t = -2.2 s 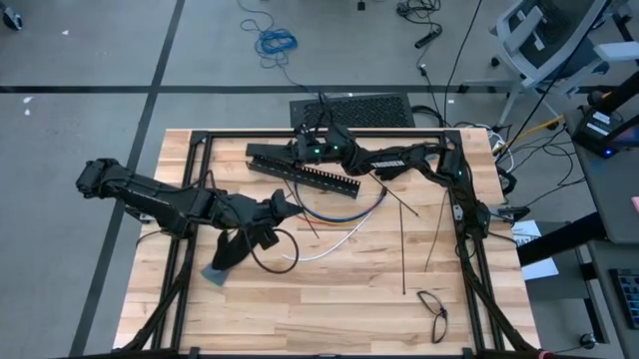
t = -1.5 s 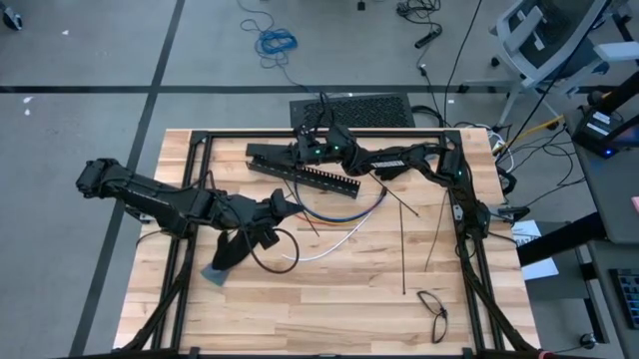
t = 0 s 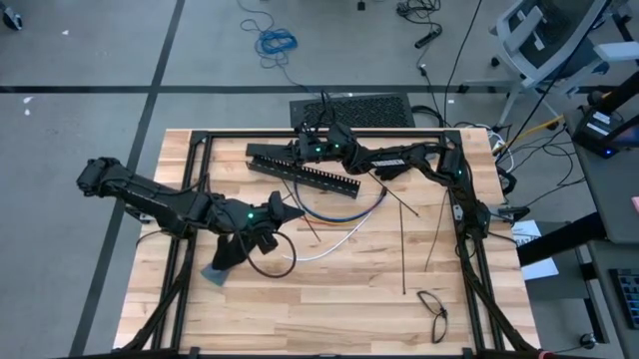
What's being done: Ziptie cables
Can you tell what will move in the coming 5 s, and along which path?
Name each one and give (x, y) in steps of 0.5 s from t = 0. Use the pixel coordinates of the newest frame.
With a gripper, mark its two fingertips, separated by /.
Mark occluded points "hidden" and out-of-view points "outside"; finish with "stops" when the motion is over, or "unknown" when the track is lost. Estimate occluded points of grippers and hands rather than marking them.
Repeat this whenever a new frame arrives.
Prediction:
robot's left gripper: (303, 214)/(303, 214) (303, 217)/(303, 217) (302, 223)/(302, 223) (298, 229)/(298, 229) stops
robot's right gripper: (268, 152)/(268, 152) (269, 157)/(269, 157) (274, 160)/(274, 160) (278, 157)/(278, 158) (273, 163)/(273, 165) stops

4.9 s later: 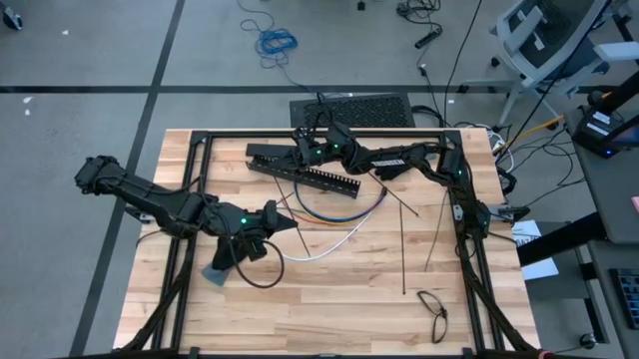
black zip tie: (289, 207) (289, 203) (287, 201) (289, 187) (292, 172) (294, 173) (294, 183) (290, 191) (285, 194) stops
robot's left gripper: (297, 225)/(297, 225) (301, 223)/(300, 224) (301, 223)/(300, 226) (300, 217)/(300, 221) (273, 196)/(273, 199) (270, 191)/(270, 194) (279, 191)/(278, 191) (281, 205)/(280, 205) (284, 213)/(283, 214) (286, 219)/(285, 219) (285, 222)/(284, 222)
robot's right gripper: (269, 162)/(269, 162) (269, 162)/(269, 162) (270, 163)/(270, 163) (271, 162)/(271, 162) (285, 127)/(285, 127) (284, 138)/(284, 138) (283, 143)/(283, 143) (277, 150)/(277, 150) stops

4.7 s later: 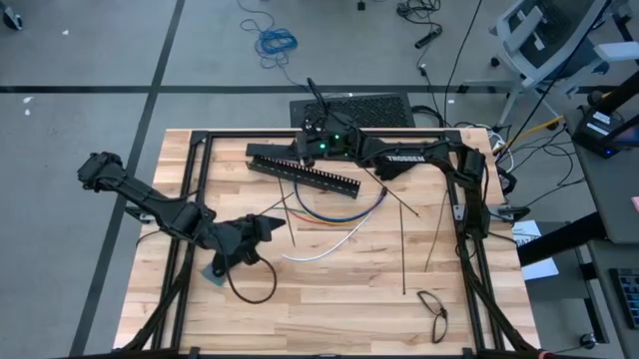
robot's left gripper: (285, 222)/(284, 222) (285, 222)/(284, 222) (286, 221)/(284, 221) (287, 225)/(285, 225) (289, 224)/(287, 224) (288, 227)/(287, 227) (291, 229)/(291, 229) (299, 229)/(299, 229) (296, 225)/(296, 225) (282, 214)/(282, 214) (278, 193)/(278, 193)

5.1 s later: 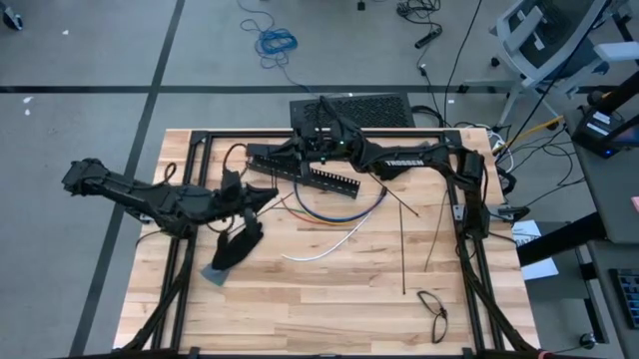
black zip tie: (273, 187) (269, 182) (272, 181) (271, 179) (270, 177) stops
robot's left gripper: (278, 193)/(278, 193) (264, 183)/(264, 183) (271, 185)/(271, 185) (270, 178)/(270, 178) (271, 182)/(271, 182) (268, 177)/(268, 177) stops

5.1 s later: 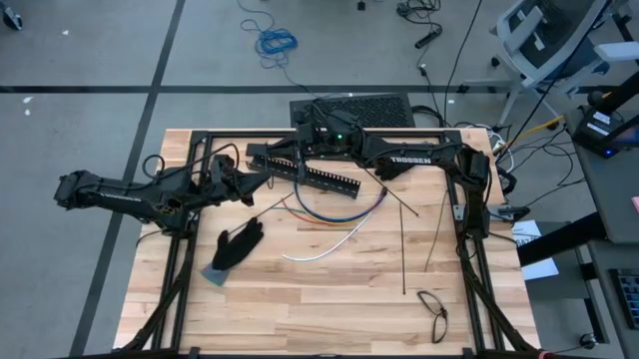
robot's left gripper: (269, 176)/(269, 176) (269, 176)/(269, 176) (269, 174)/(269, 174) (268, 171)/(268, 171) (267, 167)/(267, 167) (267, 166)/(267, 166) (266, 163)/(266, 163) (266, 164)/(266, 164) (267, 164)/(267, 164) (268, 164)/(265, 162) (269, 166)/(263, 159)
robot's right gripper: (267, 147)/(267, 147) (267, 148)/(267, 148) (267, 150)/(267, 150) (267, 153)/(267, 153) (266, 155)/(266, 155) (265, 157)/(265, 157) (266, 152)/(266, 152) (265, 157)/(265, 157) stops

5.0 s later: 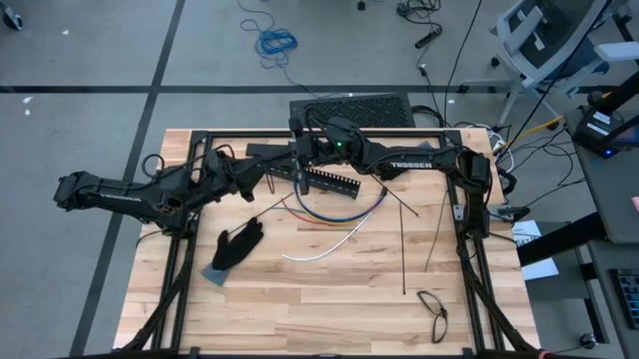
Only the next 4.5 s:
robot's left gripper: (269, 166)/(263, 159) (263, 163)/(254, 157) (273, 177)/(269, 172) (246, 161)/(241, 156) (255, 161)/(251, 158) (267, 166)/(265, 165) (263, 164)/(261, 163) stops
robot's right gripper: (265, 160)/(265, 160) (266, 161)/(266, 161) (266, 160)/(266, 160) (266, 159)/(266, 159) (265, 171)/(265, 171) stops

